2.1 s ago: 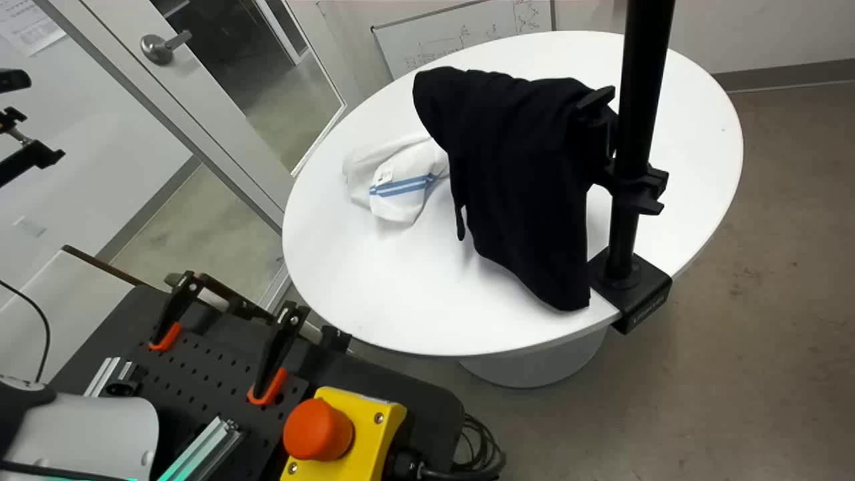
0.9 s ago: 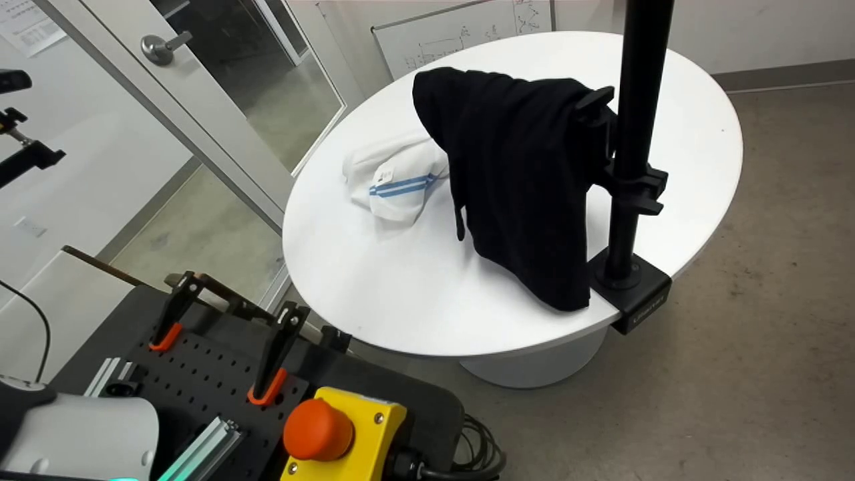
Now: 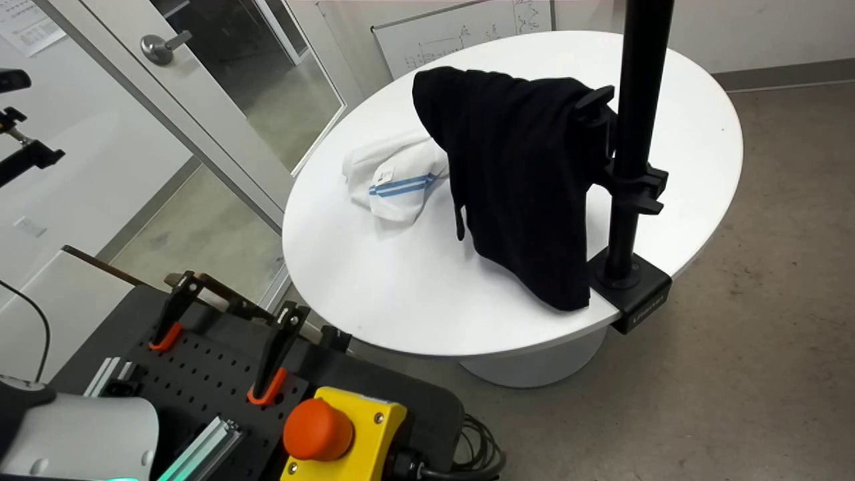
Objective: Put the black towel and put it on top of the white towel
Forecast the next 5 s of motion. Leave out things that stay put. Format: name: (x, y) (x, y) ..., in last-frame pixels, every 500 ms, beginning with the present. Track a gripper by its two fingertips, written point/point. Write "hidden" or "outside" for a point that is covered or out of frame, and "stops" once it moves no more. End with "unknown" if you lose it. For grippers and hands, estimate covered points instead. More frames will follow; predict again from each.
gripper: outside outside outside (500, 48)/(474, 27) (490, 80)/(470, 57) (490, 81)/(480, 70) (486, 77)/(485, 76) (486, 77)/(485, 76) (480, 63)/(479, 61) (471, 46)/(467, 41) (483, 64)/(469, 43)

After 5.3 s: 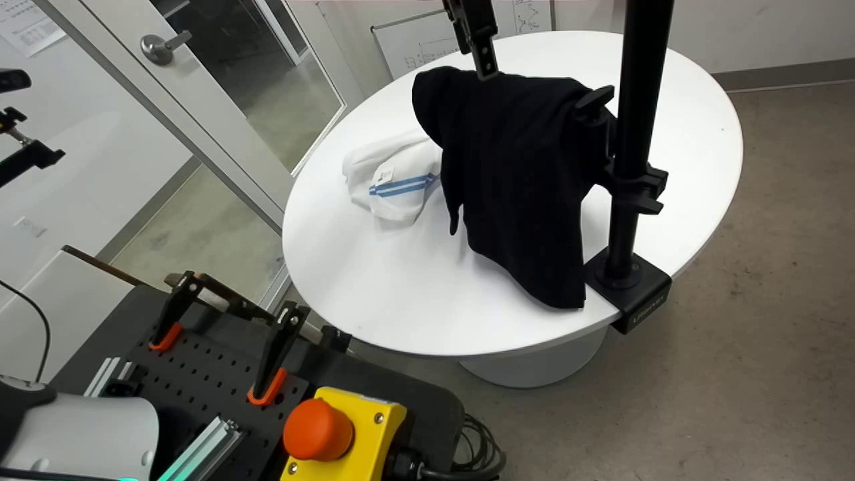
black towel: (513, 174) (511, 173) (505, 167) (501, 162) (471, 121) (385, 68) (283, 60) (246, 95) (232, 141) (239, 157) (260, 153)
gripper: (488, 77)/(471, 53) (490, 88)/(478, 74) (490, 79)/(486, 75) (485, 75)/(482, 71) (447, 17)/(445, 12) outside outside outside (154, 27)/(144, 27) (175, 64)/(163, 66) (207, 73)/(196, 77)

